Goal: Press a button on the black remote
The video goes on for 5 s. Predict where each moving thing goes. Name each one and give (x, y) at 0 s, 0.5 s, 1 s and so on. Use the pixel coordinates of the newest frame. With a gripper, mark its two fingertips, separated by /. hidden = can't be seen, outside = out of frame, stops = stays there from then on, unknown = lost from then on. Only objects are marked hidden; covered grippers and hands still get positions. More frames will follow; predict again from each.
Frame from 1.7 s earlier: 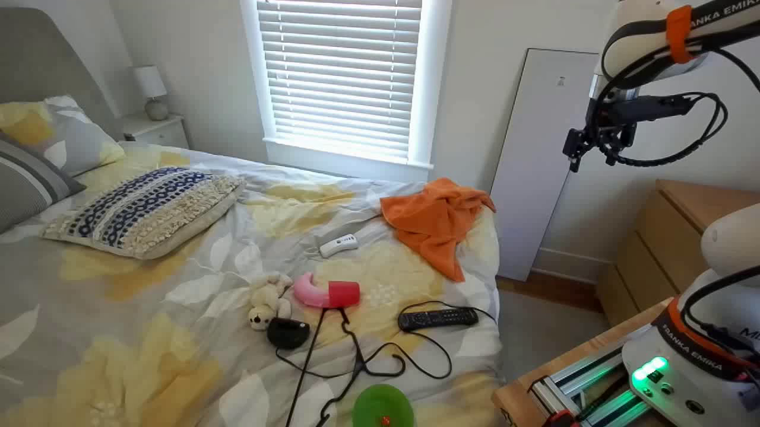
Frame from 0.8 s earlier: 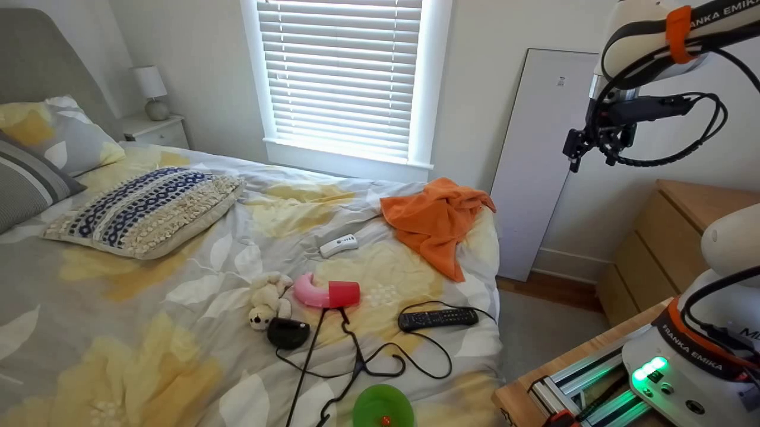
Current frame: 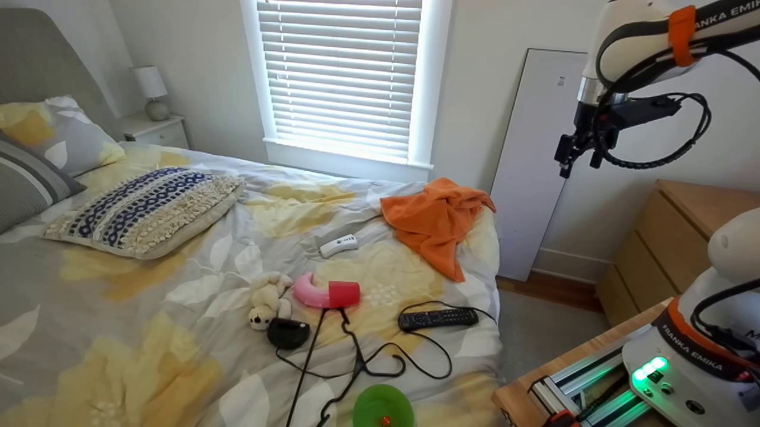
gripper: (593, 166)/(566, 176) (565, 176)/(550, 189) (523, 174)/(516, 192) (509, 184)/(504, 205) (509, 183)/(504, 205) (487, 207)/(487, 231) (463, 237)/(463, 263) (451, 257)/(449, 282) (444, 266)/(441, 291) (440, 275)/(437, 299) (438, 274)/(436, 299)

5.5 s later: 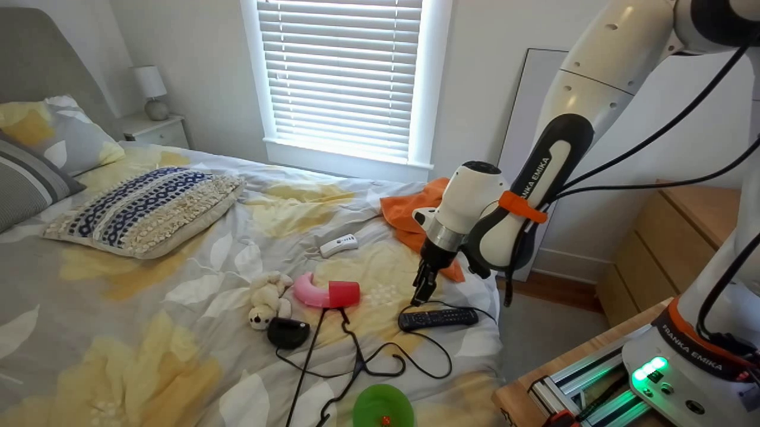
gripper: (416, 287)/(414, 305) (407, 303)/(406, 306) (404, 322)/(404, 322) stops

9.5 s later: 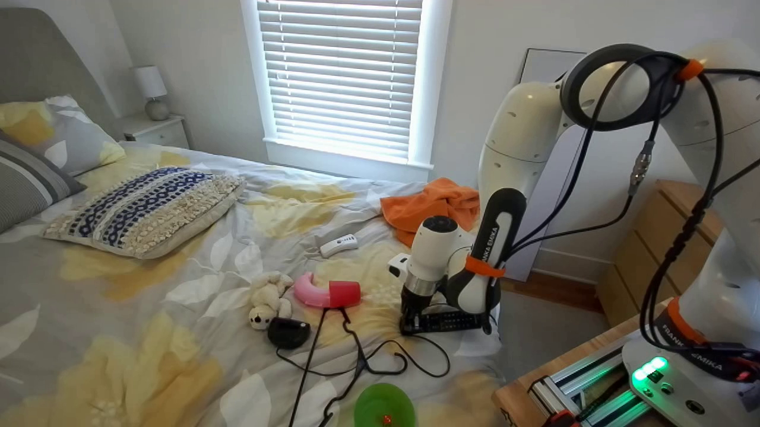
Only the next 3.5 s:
gripper: (404, 331)/(404, 331) (404, 331)/(405, 331) (404, 331)/(404, 331) (405, 325)/(405, 325) (404, 315)/(404, 315) (411, 296)/(411, 297) (427, 264)/(424, 278) (426, 236)/(422, 261)

